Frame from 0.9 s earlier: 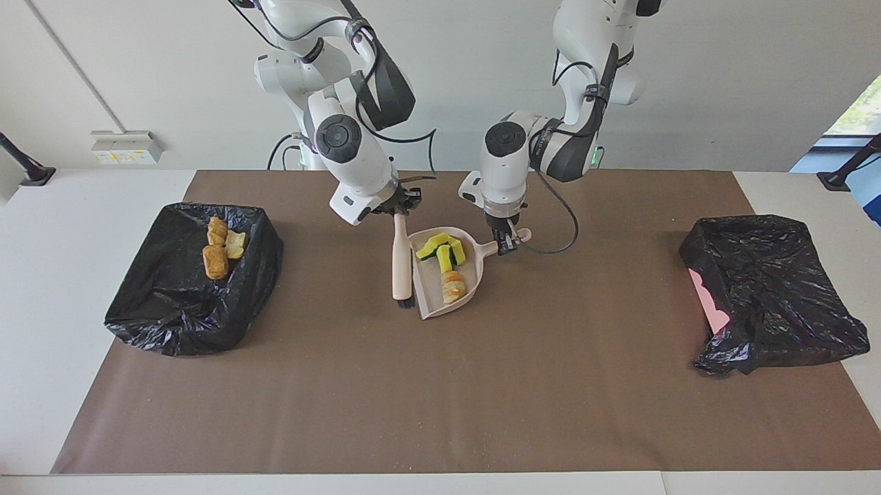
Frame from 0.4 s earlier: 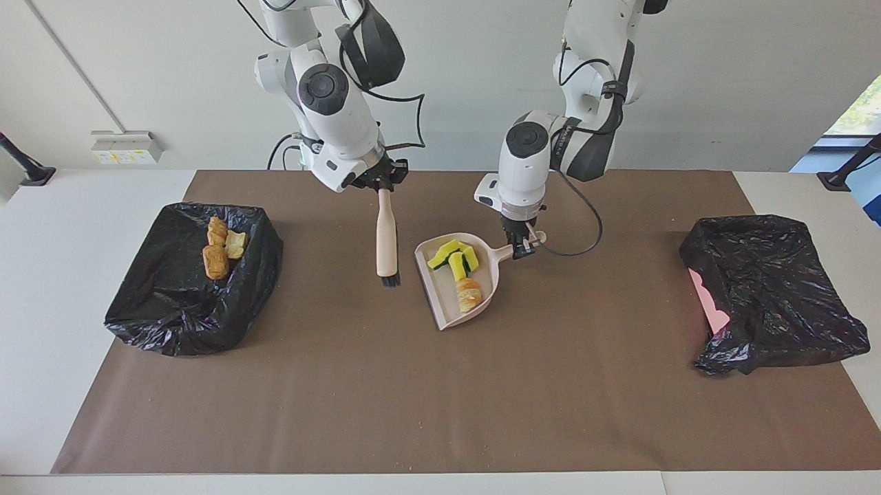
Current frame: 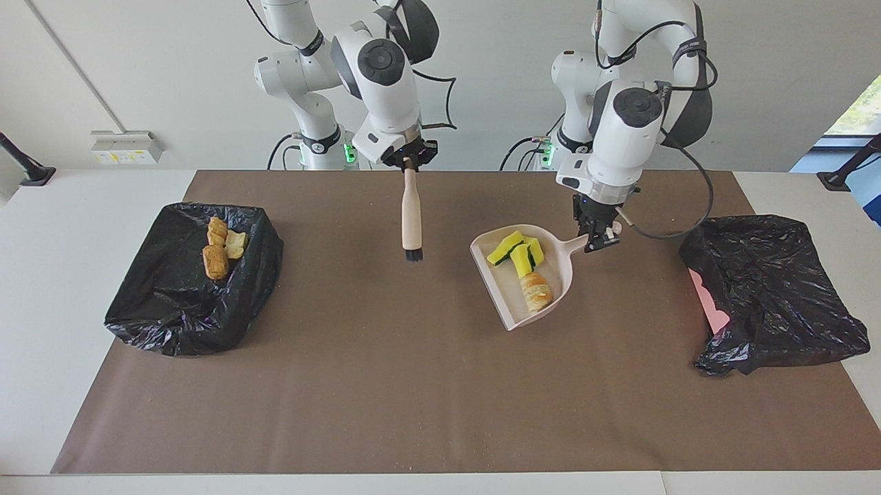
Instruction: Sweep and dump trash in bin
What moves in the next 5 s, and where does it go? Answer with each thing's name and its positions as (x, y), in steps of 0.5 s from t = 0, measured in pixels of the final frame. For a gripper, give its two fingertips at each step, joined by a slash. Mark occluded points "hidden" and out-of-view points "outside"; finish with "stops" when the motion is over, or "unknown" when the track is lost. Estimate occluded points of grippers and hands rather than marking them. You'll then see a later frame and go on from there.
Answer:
pink dustpan: (526, 272) (644, 278) (753, 255) (817, 254) (839, 249) (845, 235) (852, 221) (848, 222) (776, 255) (675, 286) (586, 302)
beige hand brush: (412, 214) (448, 202) (445, 205) (443, 205) (441, 206) stops
bread roll: (535, 292) (661, 296) (777, 269) (841, 269) (828, 272) (808, 282) (791, 290) (791, 290) hidden (791, 290) (791, 290)
yellow sponge piece: (505, 247) (613, 254) (718, 232) (776, 235) (779, 231) (769, 232) (761, 234) (754, 242) hidden (753, 243) (753, 243)
yellow sponge piece: (522, 261) (635, 265) (742, 243) (800, 245) (795, 246) (781, 252) (769, 257) (772, 257) hidden (772, 257) (772, 257)
yellow sponge piece: (533, 252) (643, 253) (750, 232) (811, 234) (811, 235) (799, 232) (789, 231) (783, 237) hidden (782, 237) (782, 237)
robot's left gripper: (583, 241)/(590, 251) (688, 232)/(700, 241) (796, 207)/(810, 215) (879, 199)/outside outside outside outside outside (830, 200)/(846, 209) (694, 227)/(709, 233) (593, 239)/(607, 243)
robot's right gripper: (406, 170)/(416, 170) (444, 164)/(453, 164) (441, 174)/(450, 174) (439, 174)/(448, 174) (437, 175)/(446, 176) (435, 178)/(444, 178) (428, 179)/(451, 179) (411, 200)/(446, 201) (380, 208)/(419, 212) (347, 184)/(392, 189) (286, 158)/(335, 165)

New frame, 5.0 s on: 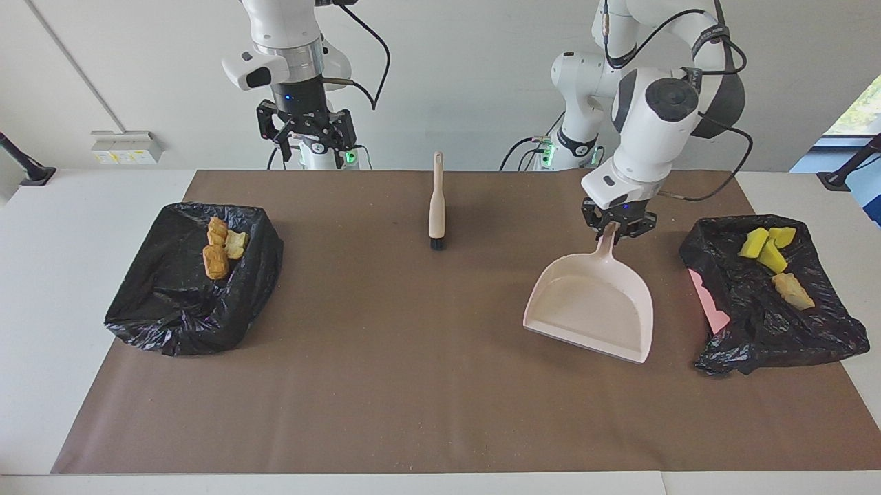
pink dustpan: (592, 301) (514, 314) (453, 329) (431, 340) stops
robot's left gripper: (600, 238)/(614, 242) (494, 254)/(507, 256) (446, 268)/(459, 268) (422, 282)/(435, 283) (423, 283)/(440, 283) (436, 266)/(476, 267) (544, 237)/(587, 239) (646, 188)/(694, 192) (676, 158)/(727, 164) stops
robot's right gripper: (291, 160)/(339, 167) (212, 157)/(262, 161) (180, 161)/(229, 164) (185, 171)/(233, 175) (189, 172)/(237, 175) (189, 172)/(237, 175) (190, 172)/(238, 176) (189, 173)/(238, 176) (195, 173)/(243, 175) (202, 173)/(252, 175) (205, 174)/(254, 175)

